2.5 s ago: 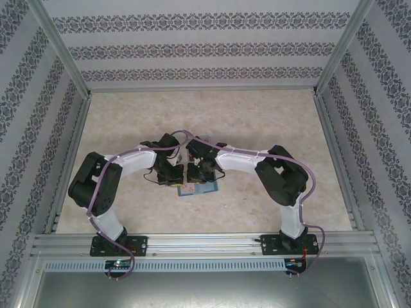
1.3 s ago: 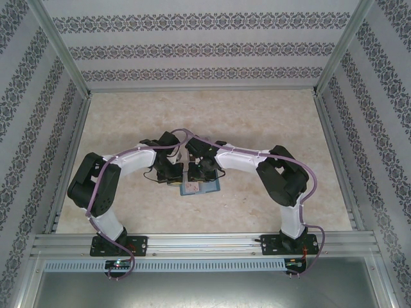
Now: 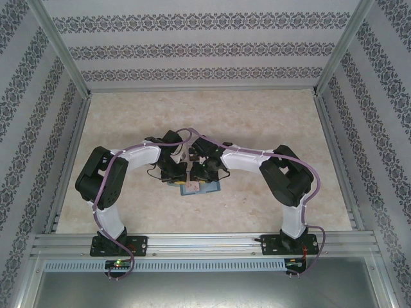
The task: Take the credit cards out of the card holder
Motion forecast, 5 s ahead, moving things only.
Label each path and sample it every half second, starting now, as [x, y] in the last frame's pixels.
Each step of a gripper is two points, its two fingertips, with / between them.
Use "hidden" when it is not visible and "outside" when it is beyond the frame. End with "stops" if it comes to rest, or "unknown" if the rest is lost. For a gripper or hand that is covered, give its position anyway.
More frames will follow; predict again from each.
pink patterned credit card: [192, 182] [191, 182] [191, 182] [196, 181] [200, 180] [202, 180] [203, 180] [202, 180] [203, 179] [206, 174] [206, 162]
robot's left gripper: [185, 182]/[185, 182] [185, 183]/[185, 183] [185, 183]/[185, 183] [185, 183]/[185, 183] [185, 183]/[185, 183] [185, 183]/[185, 183] [185, 182]/[185, 182] [185, 183]/[185, 183] [183, 181]/[183, 181] [182, 175]/[182, 175] [173, 175]/[173, 175]
robot's right gripper: [192, 181]/[197, 182] [193, 181]/[196, 182] [195, 181]/[196, 181] [199, 180]/[200, 180] [204, 177]/[204, 177] [205, 176]/[205, 176] [201, 177]/[202, 177] [199, 178]/[201, 178] [200, 178]/[200, 178] [203, 169]/[204, 169] [207, 158]/[208, 158]

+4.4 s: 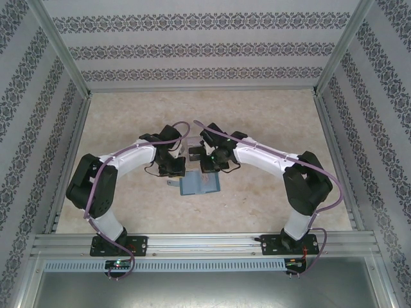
pink patterned credit card: [205, 176] [206, 164] [204, 152] [201, 143] [200, 141] stops
robot's left gripper: [183, 176]/[183, 176] [174, 174]/[174, 174] [171, 175]/[172, 175] [169, 179]/[170, 179] [167, 178]/[168, 178] [167, 179]/[167, 179] [167, 180]/[167, 179] [167, 180]/[167, 179] [167, 180]/[167, 179] [157, 174]/[171, 172] [141, 158]/[163, 155]
robot's right gripper: [203, 171]/[203, 171] [206, 158]/[206, 158] [206, 152]/[206, 152] [201, 141]/[201, 141] [198, 139]/[198, 139] [198, 140]/[198, 140] [198, 137]/[198, 137] [198, 137]/[198, 136] [198, 138]/[198, 135] [212, 140]/[216, 127] [227, 153]/[240, 136]

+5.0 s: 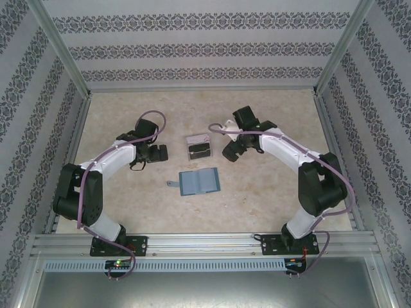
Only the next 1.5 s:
robot's left gripper: [140, 158]/[162, 155] [115, 146]/[138, 143] [113, 144]/[135, 141] [120, 149]/[141, 147]
robot's right gripper: [227, 153]/[241, 136] [253, 148]/[273, 140] [266, 140]/[288, 139] [265, 138]/[287, 138]

